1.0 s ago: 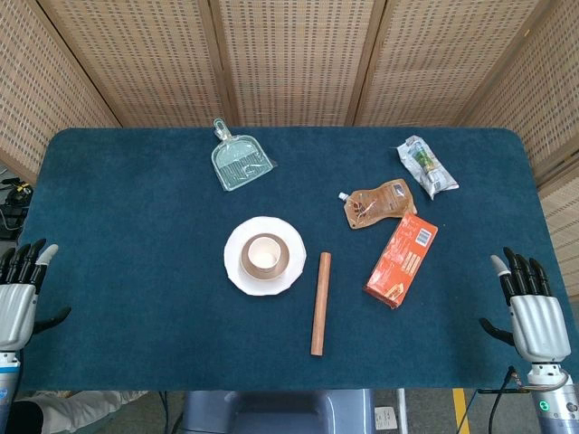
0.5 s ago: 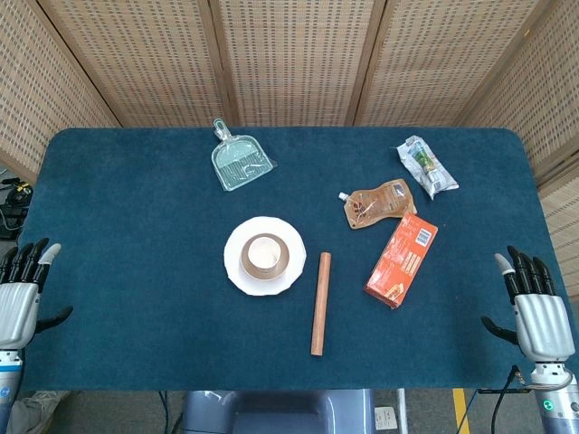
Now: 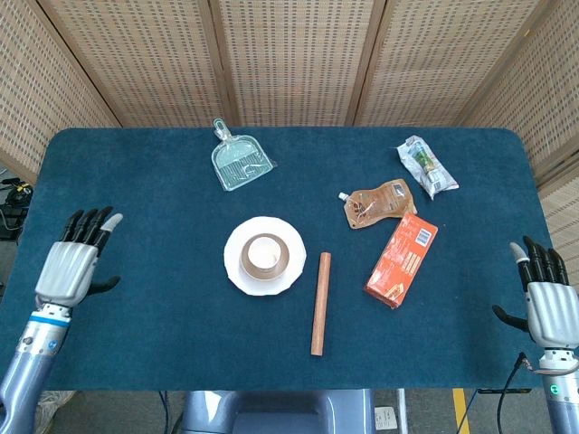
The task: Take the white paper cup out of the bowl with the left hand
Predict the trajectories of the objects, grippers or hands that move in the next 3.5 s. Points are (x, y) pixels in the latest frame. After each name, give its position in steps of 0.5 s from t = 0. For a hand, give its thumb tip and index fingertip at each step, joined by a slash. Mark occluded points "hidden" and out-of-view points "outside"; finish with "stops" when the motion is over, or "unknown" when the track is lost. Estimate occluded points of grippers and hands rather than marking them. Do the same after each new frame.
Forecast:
white paper cup: (264, 253) (264, 253) (264, 253) (264, 253) (252, 236) (217, 231) (193, 240) (191, 244)
left robot hand: (119, 278)/(121, 216) (195, 258)/(217, 209) (245, 269)/(271, 225) (256, 270)/(279, 236) (241, 254)/(264, 217) (205, 248)/(226, 210) (184, 257)/(202, 218) (178, 262)/(195, 210)
right robot hand: (494, 307)/(512, 244) (516, 297)/(542, 235) (532, 294)/(565, 232) (535, 293)/(571, 231) (535, 293)/(571, 231) (533, 293)/(568, 231) (531, 294)/(566, 232) (526, 297)/(559, 234)

